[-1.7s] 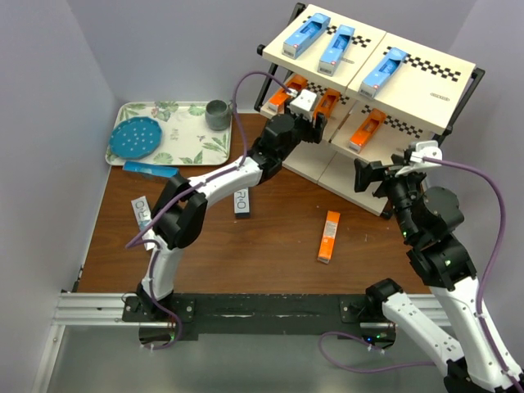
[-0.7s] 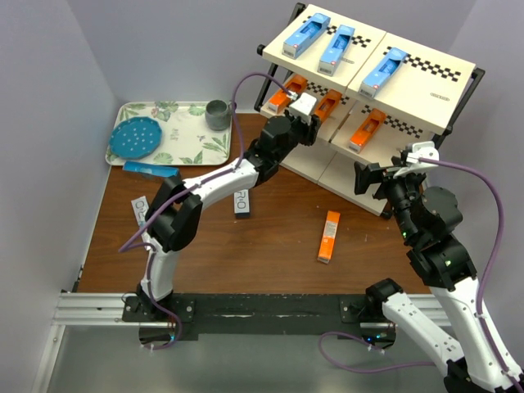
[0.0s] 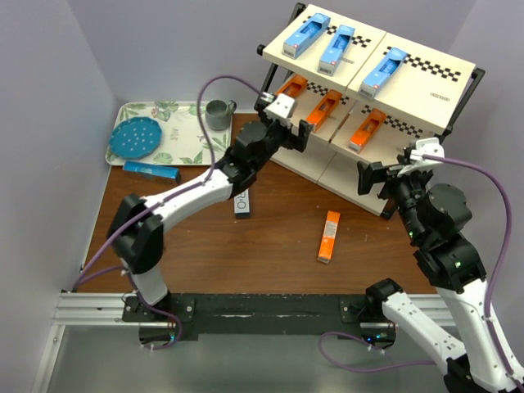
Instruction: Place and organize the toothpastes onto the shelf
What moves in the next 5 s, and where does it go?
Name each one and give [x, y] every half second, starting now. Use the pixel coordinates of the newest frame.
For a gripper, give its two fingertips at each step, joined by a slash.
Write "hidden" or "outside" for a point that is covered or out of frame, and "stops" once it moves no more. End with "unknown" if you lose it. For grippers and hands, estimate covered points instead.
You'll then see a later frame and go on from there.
orange toothpaste box: [328, 237] [328, 237] [328, 237] [328, 237] [329, 235] [315, 236] [295, 231] [267, 201] [254, 188] [253, 186] [272, 187]
robot's left gripper: [285, 111]/[311, 124] [266, 158]/[291, 170] [303, 210]/[326, 223] [329, 219]/[351, 227] [331, 217]/[348, 222] [318, 222]/[330, 226] [293, 222]/[302, 223] [262, 187]/[268, 183] [251, 176]/[256, 171] [252, 176]/[256, 171] [247, 176]/[257, 167]
robot's right gripper: [359, 160]/[397, 154] [357, 180]/[392, 179] [363, 193]/[397, 197] [375, 200]/[409, 205] [370, 205]/[405, 207] [366, 206]/[400, 207] [344, 209]/[374, 204] [298, 217]/[321, 206] [253, 232]/[278, 214] [243, 214]/[263, 204] [258, 211]/[268, 207]

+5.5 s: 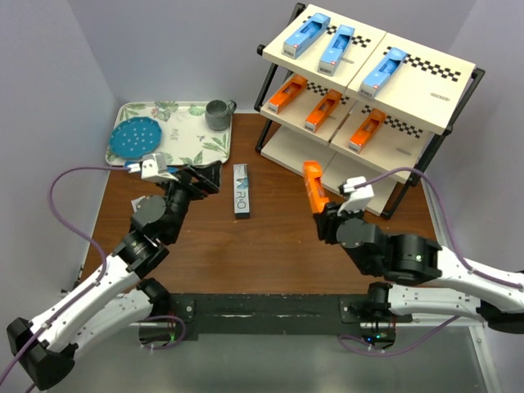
orange toothpaste box: [317, 192] [360, 179] [387, 164] [392, 154] [398, 149] [407, 150] stops
robot's left gripper: [193, 165]/[218, 160] [166, 178]/[197, 173] [162, 179]/[194, 175] [164, 179]/[196, 175] [165, 178]/[197, 175] [165, 178]/[198, 175] [167, 178]/[199, 176] [168, 178]/[200, 176] [168, 178]/[200, 176] [168, 178]/[200, 176] [179, 181]/[210, 180]
robot's right gripper: [315, 213]/[326, 210] [351, 197]/[364, 199] [373, 178]/[385, 181] [377, 168]/[389, 171] [385, 159]/[396, 162] [392, 158]/[405, 162] [391, 158]/[407, 163] [392, 158]/[404, 161] [392, 160]/[405, 162] [380, 164]/[412, 167] [350, 184]/[383, 175]

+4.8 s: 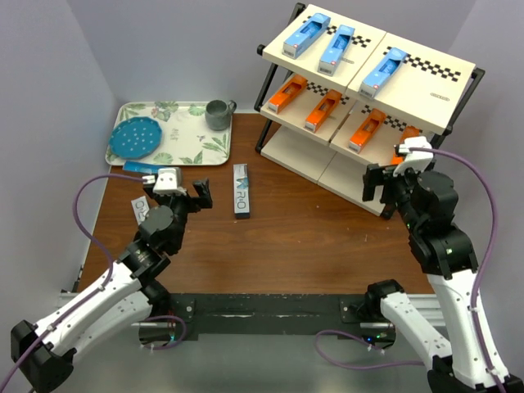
silver toothpaste box: [241, 191] [241, 191] [241, 191] [241, 191] [241, 190] [246, 185] [267, 158] [279, 145] stops
robot's left gripper: [174, 179]/[206, 178] [184, 186]/[214, 186] [160, 182]/[192, 179] [154, 187]/[187, 183] [159, 186]/[191, 184] [162, 185]/[195, 184] [164, 185]/[197, 184] [167, 186]/[200, 186] [169, 187]/[201, 187] stops
robot's right gripper: [364, 174]/[399, 169] [311, 210]/[336, 194] [249, 231]/[274, 213] [224, 220]/[250, 211] [231, 210]/[250, 207] [239, 206]/[252, 204] [256, 167]/[269, 169] [267, 160]/[280, 163] [262, 156]/[283, 160] [243, 170]/[269, 164] [251, 186]/[271, 170]

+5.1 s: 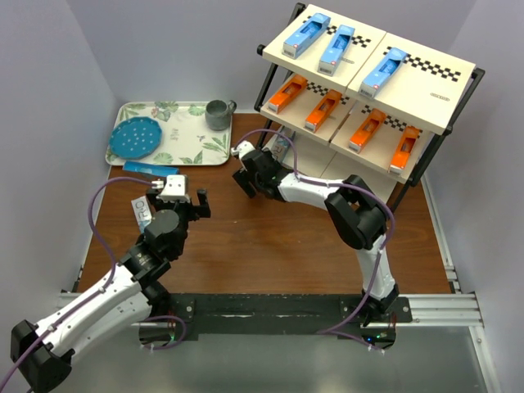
silver toothpaste box: [146, 223] [146, 223] [146, 223] [146, 223] [146, 223] [147, 223] [153, 225] [196, 225] [243, 228] [253, 235] [256, 236]
robot's left gripper: [172, 188]/[204, 189] [172, 189]/[204, 190] [172, 189]/[203, 190] [165, 190]/[197, 188] [136, 206]/[162, 190] [137, 242]/[158, 223] [146, 230]/[156, 222] [193, 225]/[207, 224] [241, 221]/[249, 232] [254, 225]/[257, 241] [259, 230]/[259, 246]
robot's right gripper: [252, 185]/[272, 169] [254, 174]/[273, 158] [248, 172]/[267, 156] [235, 186]/[254, 168] [252, 212]/[271, 193] [261, 222]/[280, 202] [263, 221]/[282, 201] [274, 228]/[292, 206] [287, 242]/[300, 213] [287, 250]/[295, 217] [280, 251]/[283, 218]

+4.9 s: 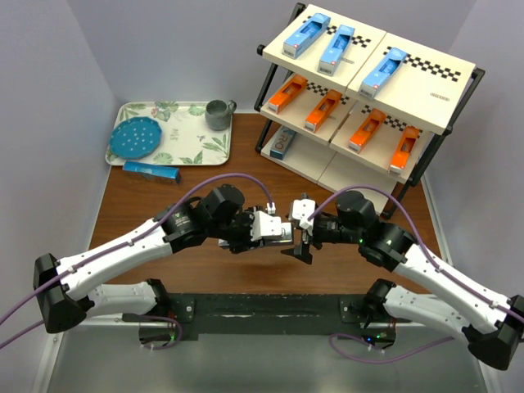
silver toothpaste box: [255, 236] [258, 237] [260, 236] [276, 214] [299, 191] [306, 177] [313, 172] [315, 165] [314, 158] stops
robot's left gripper: [258, 230]/[259, 246] [262, 233]/[261, 249] [262, 226]/[263, 250] [214, 189]/[236, 213] [165, 193]/[198, 197] [150, 196]/[183, 194] stops
robot's right gripper: [281, 251]/[285, 217] [278, 249]/[280, 223] [280, 246]/[281, 230] [286, 233]/[292, 220] [298, 203]/[312, 199] [297, 184]/[310, 189] [302, 183]/[313, 190] [301, 174]/[312, 179] [298, 167]/[316, 176] [291, 168]/[316, 178] [276, 192]/[303, 187]

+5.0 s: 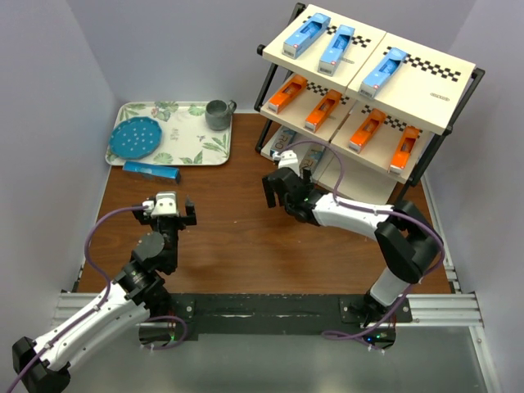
blue toothpaste box: [151, 171] [151, 171] [151, 171] [151, 171] [151, 171] [151, 171] [151, 171] [151, 173] [156, 183] [178, 207] [193, 215]
robot's left gripper: [153, 196]/[186, 195] [153, 196]/[186, 195] [151, 196]/[185, 195] [154, 197]/[187, 196] [150, 190]/[180, 180] [116, 188]/[136, 167] [123, 181]/[140, 162] [129, 177]/[143, 161] [133, 180]/[141, 173] [165, 198]/[173, 192] [181, 205]/[189, 198]
robot's right gripper: [274, 194]/[301, 187] [273, 195]/[295, 182] [279, 185]/[301, 173] [275, 186]/[297, 173] [276, 193]/[299, 178] [278, 210]/[299, 195] [277, 213]/[297, 197] [276, 216]/[295, 198] [267, 226]/[283, 205] [234, 241]/[250, 217] [207, 252]/[226, 230]

